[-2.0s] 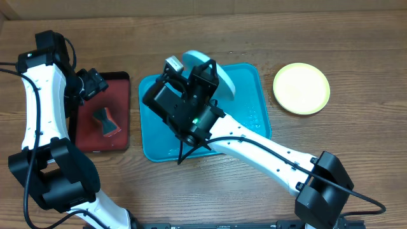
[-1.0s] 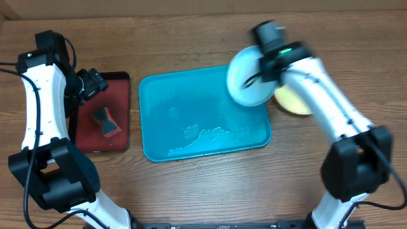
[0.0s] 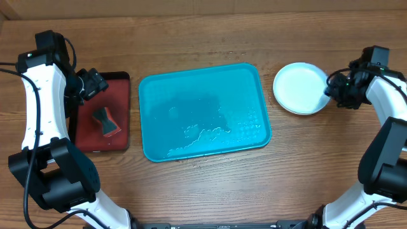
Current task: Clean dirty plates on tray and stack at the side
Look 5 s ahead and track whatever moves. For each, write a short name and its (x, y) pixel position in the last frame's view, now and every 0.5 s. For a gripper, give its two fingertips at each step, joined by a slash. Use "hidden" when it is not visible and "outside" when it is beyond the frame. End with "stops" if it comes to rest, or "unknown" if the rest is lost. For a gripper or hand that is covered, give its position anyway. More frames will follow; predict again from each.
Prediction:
robot's right gripper: (325, 91)/(337, 99) (317, 87)/(342, 104) (302, 118)/(333, 130) (294, 135)/(326, 148) (292, 129)/(323, 140) (285, 143)/(314, 144) (282, 137)/(310, 130) (287, 131)/(316, 126) (293, 129)/(325, 127) stops

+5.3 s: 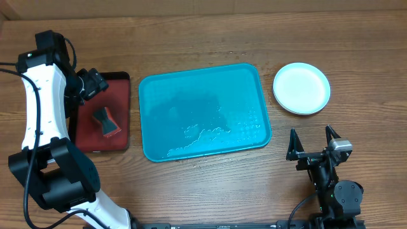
robot's left gripper: (77, 111)/(103, 90) (72, 107)/(99, 85) (60, 110)/(91, 85) (76, 142)/(110, 121) (89, 141)/(124, 129) (103, 135)/(136, 129) (102, 133)/(134, 127) (103, 133)/(134, 128) (109, 136)/(141, 133) stops

